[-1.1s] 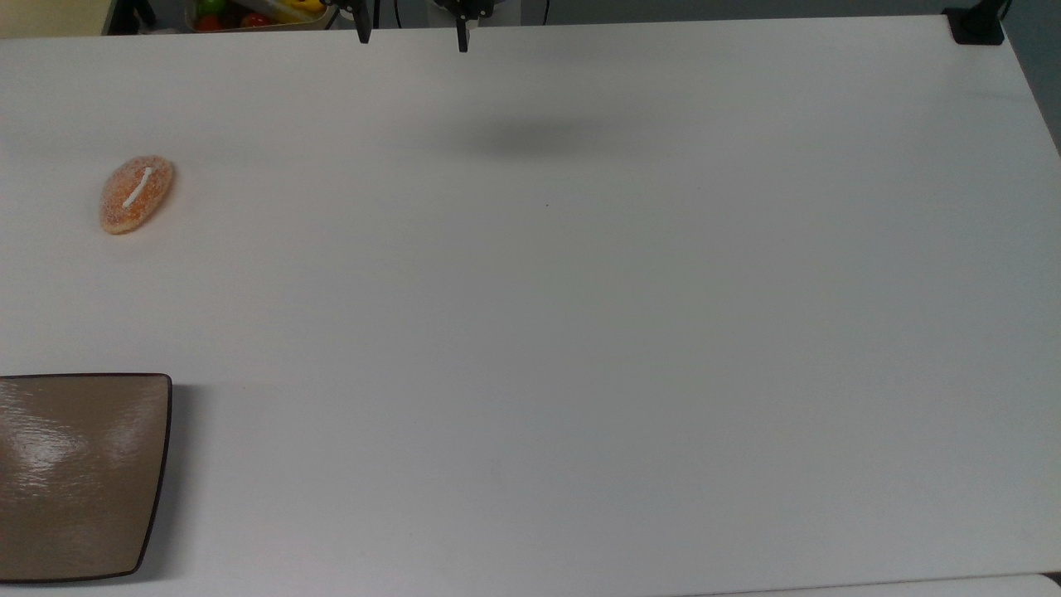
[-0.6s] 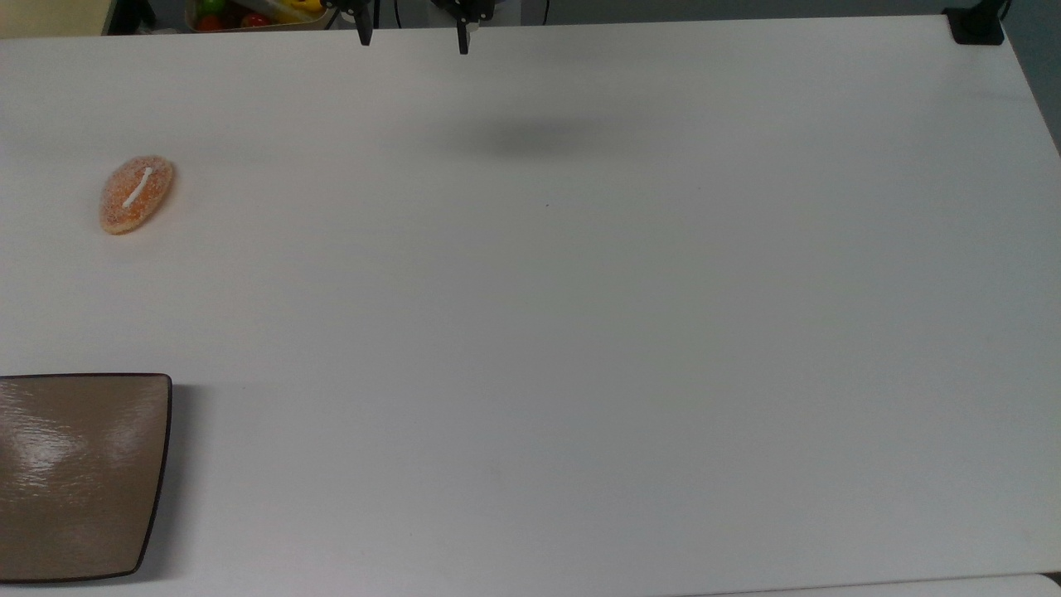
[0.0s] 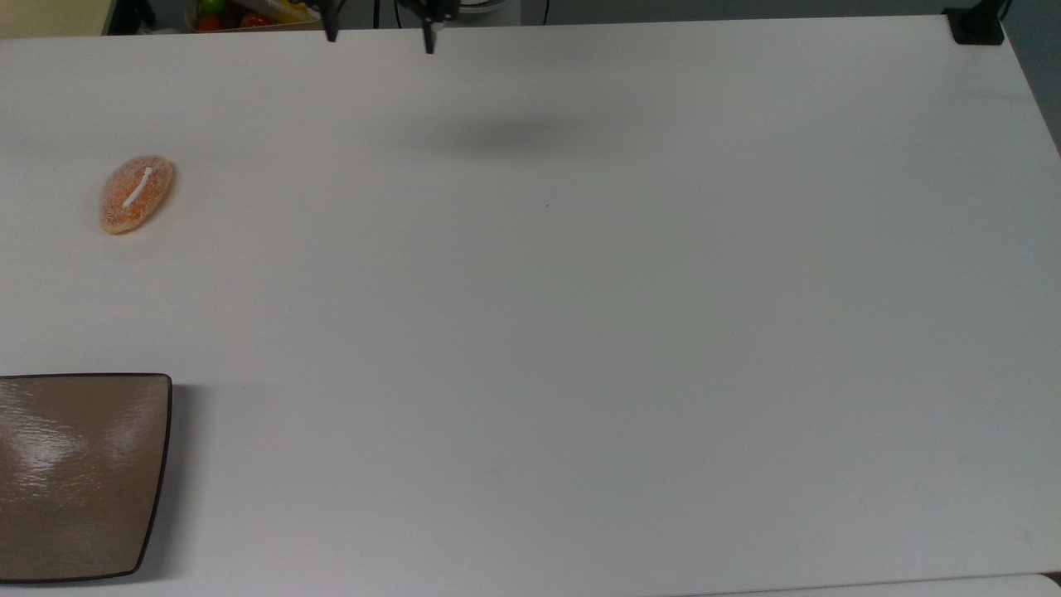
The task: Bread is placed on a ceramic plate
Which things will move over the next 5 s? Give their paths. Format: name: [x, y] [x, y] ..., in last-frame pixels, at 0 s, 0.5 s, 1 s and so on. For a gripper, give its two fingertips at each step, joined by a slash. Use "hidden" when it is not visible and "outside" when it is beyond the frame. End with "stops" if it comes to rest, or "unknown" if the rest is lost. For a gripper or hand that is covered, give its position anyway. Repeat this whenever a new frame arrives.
oval bread roll: [138, 194] [138, 194] [138, 194] [138, 194] [135, 194] [122, 196] [108, 208] [77, 247] [52, 298] [55, 355] [77, 404]
gripper: [337, 37]/[426, 48] [209, 34]/[297, 48] [97, 94]/[180, 110] [84, 148]/[159, 165] [92, 172]/[162, 190] [112, 182]/[147, 191] [108, 190]/[129, 195] [74, 228]/[97, 235] [49, 284]/[72, 292] [61, 356]/[80, 366] [55, 351]/[100, 377]

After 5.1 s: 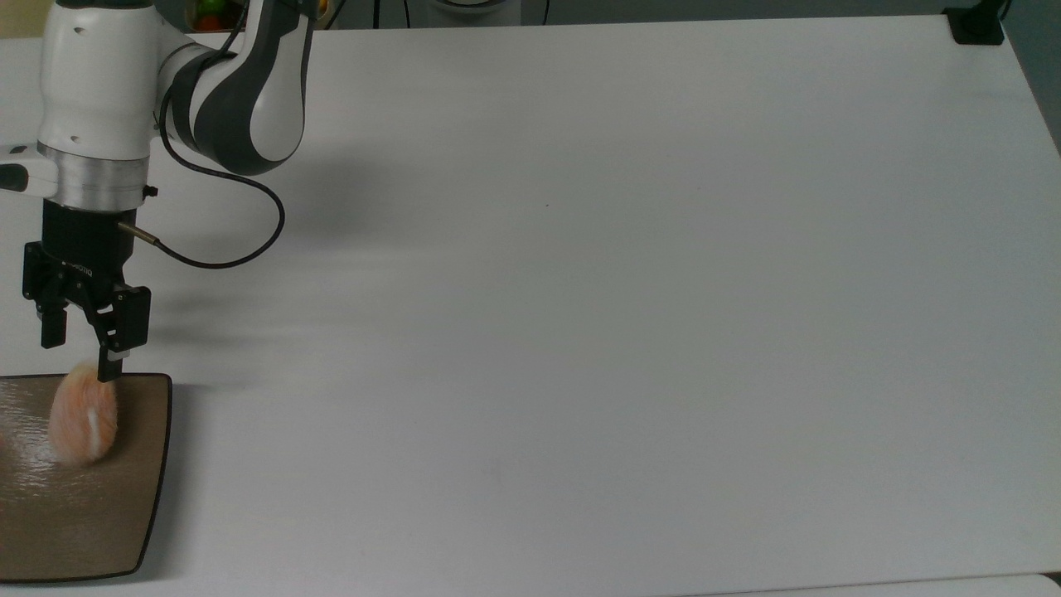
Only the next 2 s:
oval bread roll: [83, 415] [76, 484] [44, 487] [38, 495] [36, 496]
gripper: [54, 347]/[105, 378] [54, 347]/[106, 378] [59, 336]/[119, 369] [75, 235]/[146, 263] [139, 130]/[219, 151]

